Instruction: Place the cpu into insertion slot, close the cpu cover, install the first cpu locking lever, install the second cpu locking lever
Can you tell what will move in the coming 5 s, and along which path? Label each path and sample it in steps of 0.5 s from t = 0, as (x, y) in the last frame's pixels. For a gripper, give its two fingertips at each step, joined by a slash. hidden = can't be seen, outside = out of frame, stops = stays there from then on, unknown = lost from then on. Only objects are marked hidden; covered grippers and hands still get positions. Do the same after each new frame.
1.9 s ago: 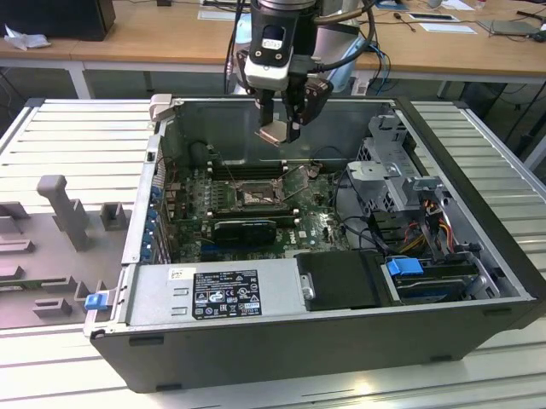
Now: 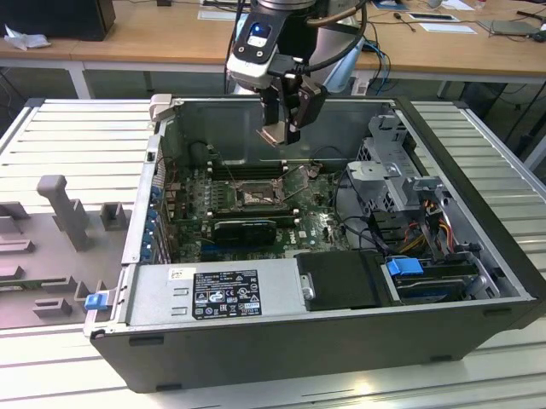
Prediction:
square silver CPU: (276, 134) (277, 134) (278, 135) (278, 135) (278, 136) (279, 136) (279, 137) (279, 138) (280, 141) (280, 143) (281, 145)
gripper: (290, 143)/(273, 127) (290, 144)/(274, 127) (290, 144)/(275, 128) (289, 145)/(277, 128) (289, 146)/(278, 128) (288, 146)/(279, 129) (288, 147)/(280, 129) (287, 149)/(281, 131) (286, 153)/(282, 135) stops

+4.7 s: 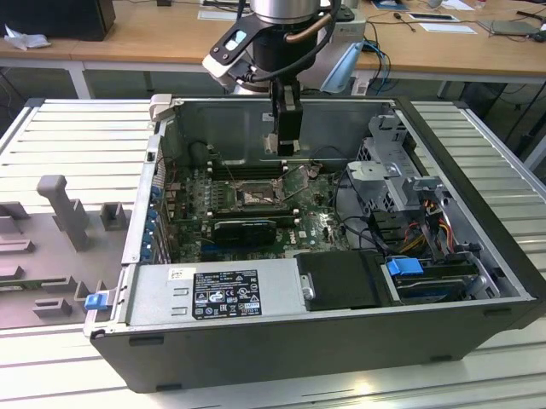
square silver CPU: (281, 144) (281, 146) (280, 148) (280, 152) (280, 155) (278, 157) (278, 161) (277, 166) (277, 168) stops
gripper: (285, 156)/(282, 138) (285, 158)/(282, 139) (284, 160)/(281, 142) (284, 164)/(281, 145) (284, 167)/(281, 149) (283, 170)/(280, 151) (282, 174)/(279, 156) (281, 177)/(279, 159) (281, 179)/(279, 161) stops

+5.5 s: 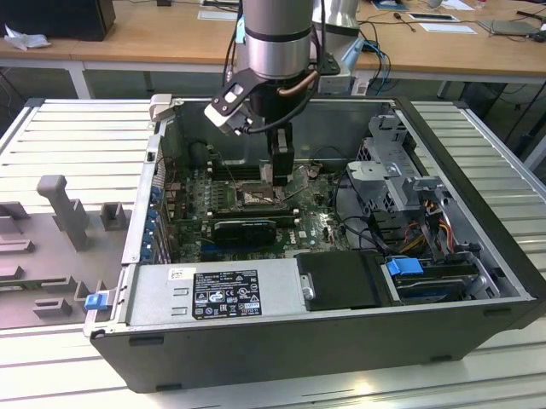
square silver CPU: (276, 174) (275, 175) (274, 177) (274, 180) (273, 182) (273, 184) (272, 184) stops
gripper: (280, 186)/(277, 167) (279, 187)/(277, 168) (279, 188)/(277, 170) (279, 191)/(276, 172) (278, 193)/(276, 175) (276, 195)/(274, 177) (274, 197)/(272, 179) stops

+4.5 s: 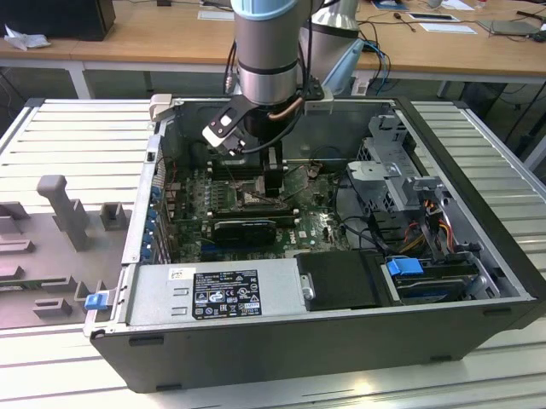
square silver CPU: (270, 186) (268, 186) (265, 186) (260, 187) (259, 190) stops
gripper: (272, 197)/(270, 179) (270, 196)/(269, 179) (267, 196)/(265, 179) (262, 198)/(261, 181) (261, 200)/(259, 183) stops

